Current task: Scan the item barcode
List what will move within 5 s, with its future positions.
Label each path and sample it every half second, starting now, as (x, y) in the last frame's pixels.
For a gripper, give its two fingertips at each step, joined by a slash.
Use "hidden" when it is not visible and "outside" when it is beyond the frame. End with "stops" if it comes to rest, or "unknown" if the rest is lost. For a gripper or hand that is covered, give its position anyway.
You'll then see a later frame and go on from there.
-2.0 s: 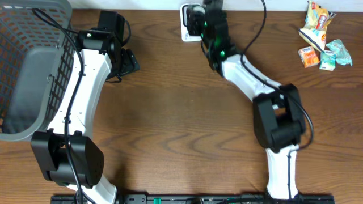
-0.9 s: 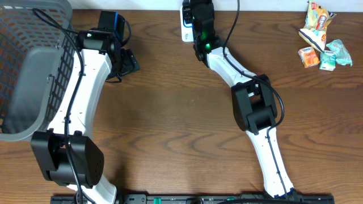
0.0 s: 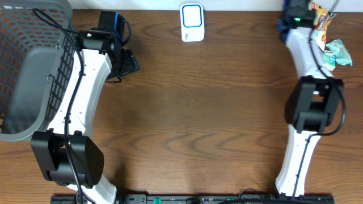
robot's right gripper: (302, 16)/(318, 18) (309, 34)/(337, 37) (286, 20)/(319, 31) (254, 46)/(292, 51) (263, 79)/(299, 85) (268, 110)/(303, 115) (262, 129)/(295, 132) (261, 142)/(294, 144) (259, 138)/(293, 139) (257, 130)/(290, 125) (252, 124)/(284, 114)

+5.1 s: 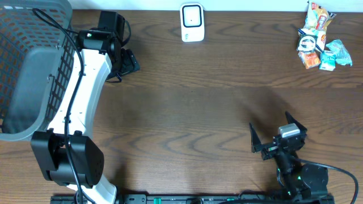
robot's left gripper: (101, 78)/(128, 68) (101, 78)/(128, 68) (101, 78)/(128, 68) (101, 78)/(128, 68) (101, 78)/(128, 68) (101, 78)/(128, 68) (101, 78)/(128, 68) (101, 78)/(128, 68) (101, 78)/(128, 68) (100, 83)/(128, 73) (101, 94)/(128, 86)
robot's right gripper: (251, 123)/(283, 113) (251, 118)/(284, 109) (250, 118)/(282, 110) (252, 119)/(283, 113) (257, 118)/(289, 114) stops

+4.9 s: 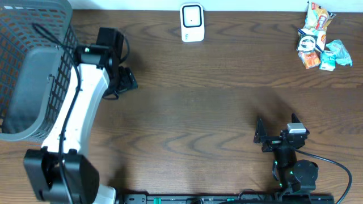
robot's left gripper: (98, 95)/(126, 85) (107, 100)/(135, 95) (103, 116)/(131, 112) (98, 129)/(127, 126) (100, 123)/(129, 120) (101, 118)/(130, 118) (100, 112)/(130, 114) (99, 115)/(129, 117) stops

